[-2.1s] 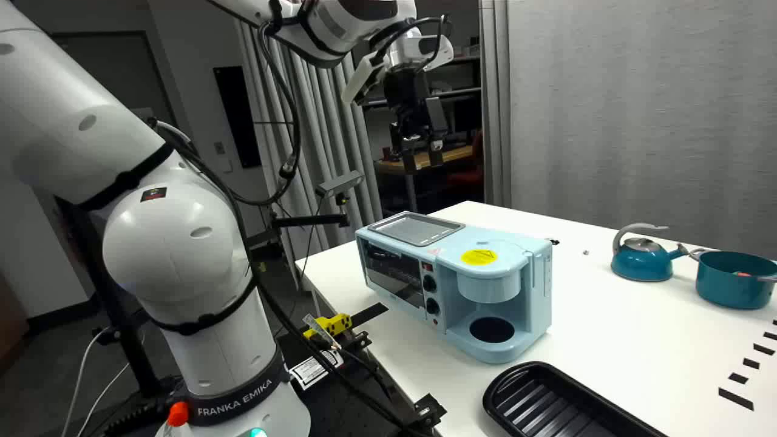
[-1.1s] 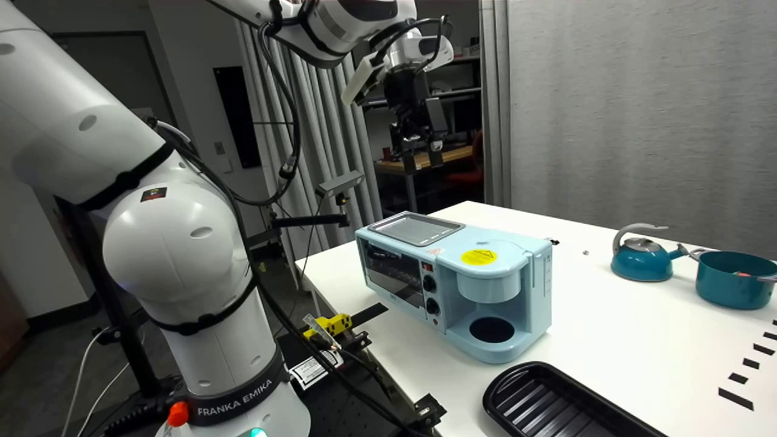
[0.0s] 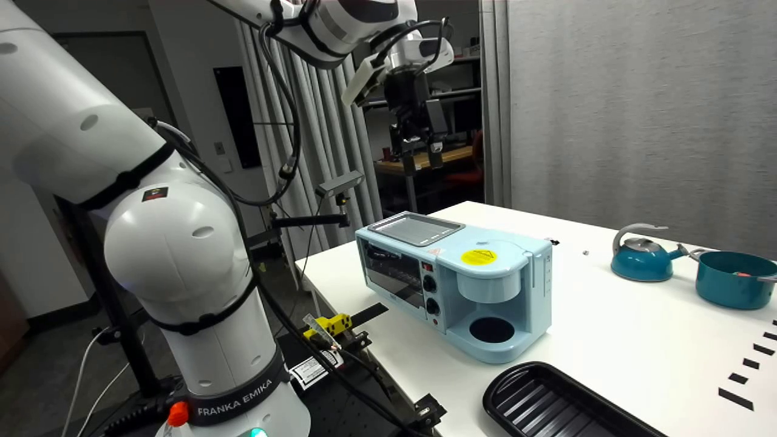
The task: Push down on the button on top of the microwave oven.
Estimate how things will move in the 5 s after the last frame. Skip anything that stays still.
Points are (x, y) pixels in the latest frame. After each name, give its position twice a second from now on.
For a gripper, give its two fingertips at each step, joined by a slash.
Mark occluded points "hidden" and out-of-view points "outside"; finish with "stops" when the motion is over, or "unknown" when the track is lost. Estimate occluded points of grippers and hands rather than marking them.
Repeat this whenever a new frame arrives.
gripper: (438, 166)/(414, 174) (439, 185)/(413, 189) (453, 202)/(427, 199) (465, 207)/(440, 202) (465, 208)/(439, 203) (473, 222)/(448, 217) (481, 227)/(459, 222) (492, 225)/(470, 218) (489, 225)/(480, 222) (484, 225)/(484, 224) (483, 229)/(482, 229)

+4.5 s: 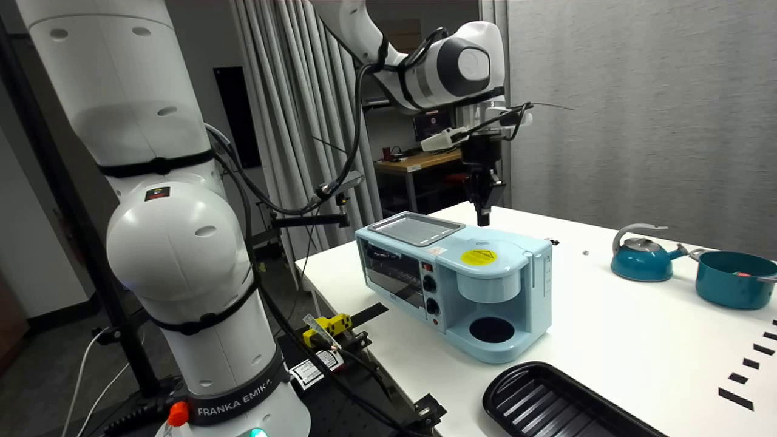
light blue coffee filter basket: (488, 285) (488, 285) (488, 285) (488, 285) (496, 290) (506, 296) stops
gripper: (484, 225)/(484, 225) (482, 230)/(482, 229) (479, 236)/(479, 236) (480, 239)/(479, 239) (480, 241)/(479, 241) (479, 241)/(479, 241) (480, 241)/(479, 241) (480, 239)/(480, 239) (495, 223)/(495, 223) (494, 204)/(494, 204) (491, 203)/(491, 203)

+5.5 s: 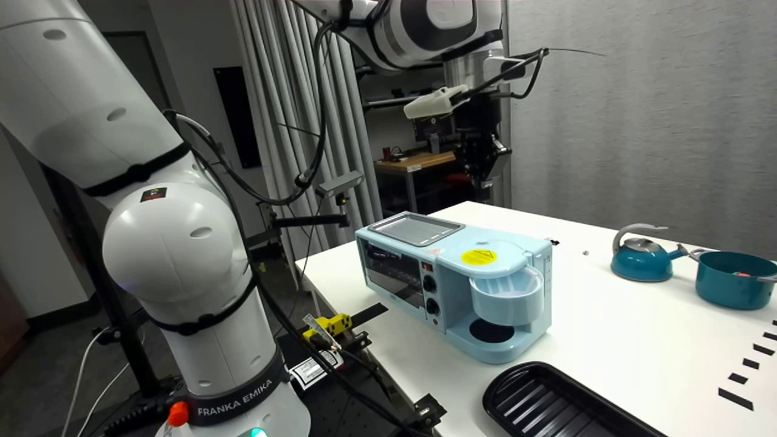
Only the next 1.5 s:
gripper: (485, 200)/(484, 200) (499, 185)/(481, 180) (503, 180)/(472, 172) (501, 182)/(470, 174)

